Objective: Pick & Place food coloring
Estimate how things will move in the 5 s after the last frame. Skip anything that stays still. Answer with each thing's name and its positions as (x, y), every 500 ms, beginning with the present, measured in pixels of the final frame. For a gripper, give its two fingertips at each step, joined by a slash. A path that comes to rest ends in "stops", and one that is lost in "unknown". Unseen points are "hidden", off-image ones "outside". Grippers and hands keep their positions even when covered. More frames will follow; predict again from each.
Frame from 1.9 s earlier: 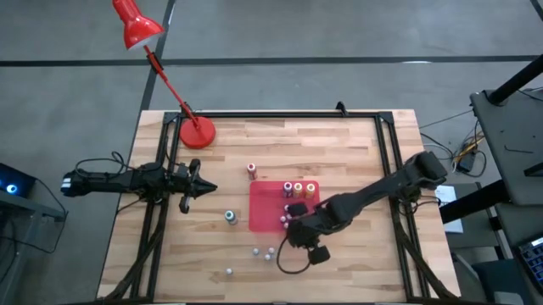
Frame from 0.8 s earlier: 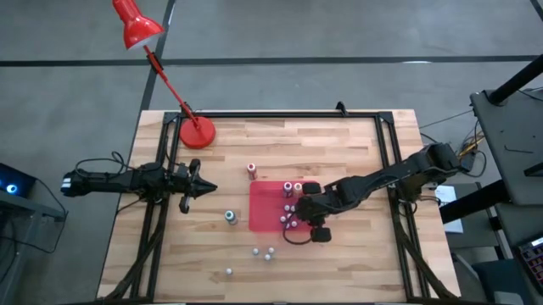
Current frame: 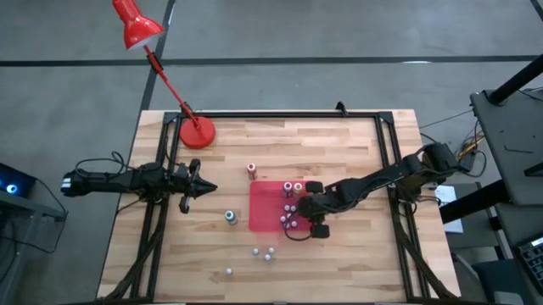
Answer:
robot's right gripper: (304, 216)/(304, 213) (305, 216)/(304, 213) (305, 216)/(304, 212) (305, 217)/(304, 211) (305, 213)/(304, 208) (309, 200)/(309, 198) (317, 186)/(317, 186) (322, 184)/(322, 184) (329, 183)/(329, 183) (333, 182)/(333, 182) (333, 182)/(333, 182)

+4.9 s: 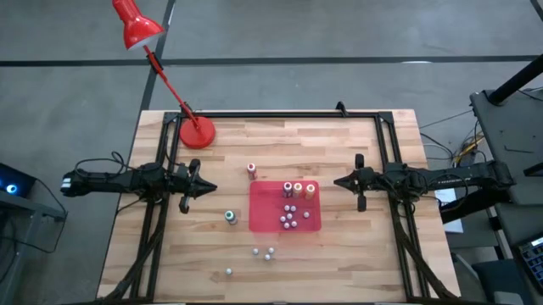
robot's right gripper: (333, 182)/(333, 182) (333, 181)/(333, 181) (335, 181)/(335, 181) (338, 182)/(338, 182) (340, 180)/(340, 180) stops

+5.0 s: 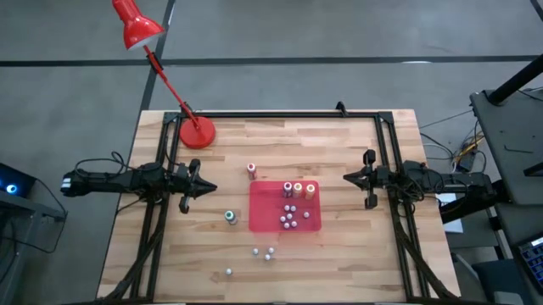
robot's left gripper: (216, 188)/(216, 188) (215, 183)/(215, 183) (216, 174)/(216, 174) (222, 155)/(224, 164) (232, 152)/(235, 162) (240, 149)/(242, 160) (245, 155)/(246, 166) (249, 158)/(249, 167) (252, 158)/(253, 168) stops

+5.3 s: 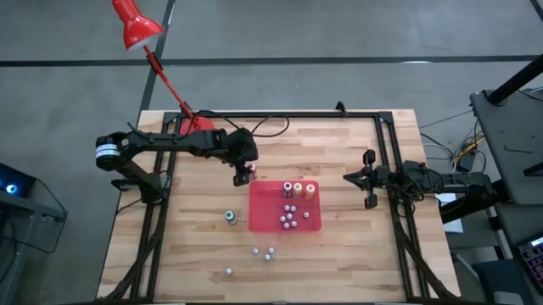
red food coloring bottle: (253, 171) (252, 170) (251, 169) (251, 168) (256, 167) (267, 180) (273, 187) stops
robot's left gripper: (255, 160)/(255, 169) (257, 160)/(258, 170) (256, 162)/(257, 169) (253, 161)/(253, 165) (260, 156)/(260, 162) (271, 174)/(271, 180) (277, 181)/(276, 186) (281, 182)/(281, 187) stops

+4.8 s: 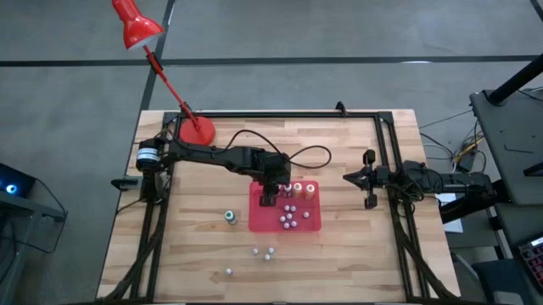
robot's left gripper: (282, 183)/(281, 188) (282, 180)/(281, 189) (276, 177)/(275, 186) (256, 179)/(256, 188) (231, 194)/(230, 204) (226, 208)/(224, 218) (229, 209)/(226, 219) (231, 208)/(229, 218) (234, 210)/(232, 220) stops

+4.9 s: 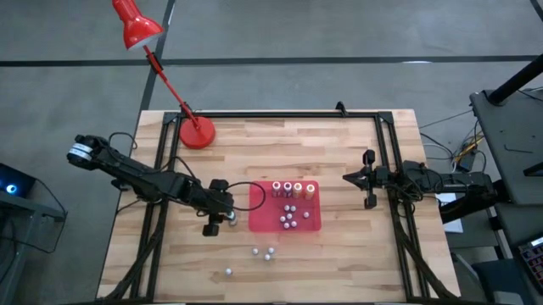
green food coloring bottle: (232, 219) (239, 208) (243, 194) (252, 190) (260, 188) (264, 188) stops
robot's left gripper: (235, 213)/(234, 218) (240, 201)/(240, 207) (244, 188)/(243, 194) (255, 180)/(255, 186) (266, 182)/(265, 188) (269, 183)/(268, 188) (269, 182)/(269, 187) (269, 181)/(269, 189) (268, 179)/(268, 187) (263, 185)/(263, 193) (247, 205)/(245, 214)

